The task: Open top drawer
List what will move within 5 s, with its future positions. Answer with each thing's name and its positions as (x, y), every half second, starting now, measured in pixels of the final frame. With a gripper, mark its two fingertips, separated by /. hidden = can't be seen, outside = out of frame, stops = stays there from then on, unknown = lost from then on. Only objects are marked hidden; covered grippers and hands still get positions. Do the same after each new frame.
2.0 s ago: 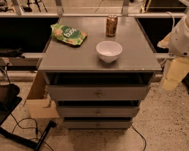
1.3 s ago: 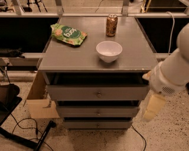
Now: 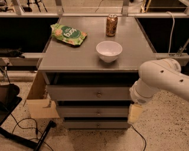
gray wooden drawer: (98, 82) (98, 82) (98, 82) (98, 82) (98, 82) (98, 82) (98, 83) (98, 85) (98, 85) stops
robot gripper with yellow fingers: (130, 124)/(130, 89) (130, 124)/(129, 89) (128, 119)/(127, 85) (124, 113)/(124, 80) (119, 109)/(120, 79) (119, 103)/(120, 87) (121, 98)/(121, 91) (122, 96)/(123, 92) (123, 96)/(123, 92) stops

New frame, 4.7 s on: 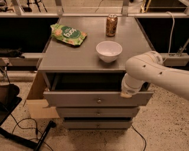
gray wooden drawer: (98, 86) (98, 86) (98, 87) (99, 87) (99, 87) (99, 88) (99, 88) (99, 88) (99, 88) (99, 89) (99, 90)
robot gripper with yellow fingers: (123, 97)/(123, 92) (124, 97)/(124, 93) (124, 98)/(124, 94) (125, 99)/(125, 94) (125, 99)/(125, 95) (125, 99)/(126, 95) (126, 104)/(126, 91) (126, 112)/(126, 85) (126, 119)/(126, 88) (126, 116)/(127, 98) (127, 114)/(127, 107)

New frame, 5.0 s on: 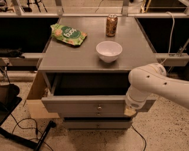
gray wooden drawer: (99, 90) (99, 90) (99, 91) (99, 92) (99, 93) (99, 95) (99, 96) (99, 99) (99, 102) (99, 104) (99, 107)
robot gripper with yellow fingers: (127, 114)/(127, 107) (127, 112)/(127, 106) (128, 110)/(128, 105) (128, 110)/(128, 105) (129, 111)/(129, 106) (130, 114)/(130, 109) (130, 115)/(131, 110) (132, 120)/(132, 114) (134, 124)/(134, 119) (135, 129)/(135, 123) (137, 134)/(137, 128)

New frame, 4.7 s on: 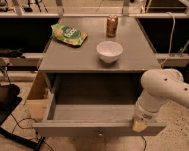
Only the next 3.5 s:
gray wooden drawer: (99, 105) (99, 108) (99, 109) stops
robot gripper with yellow fingers: (136, 130)/(136, 124) (138, 137)/(137, 130) (138, 142)/(137, 130) (139, 146)/(137, 127) (139, 150)/(136, 125) (139, 150)/(137, 117) (139, 150)/(138, 110) (139, 144)/(135, 102)

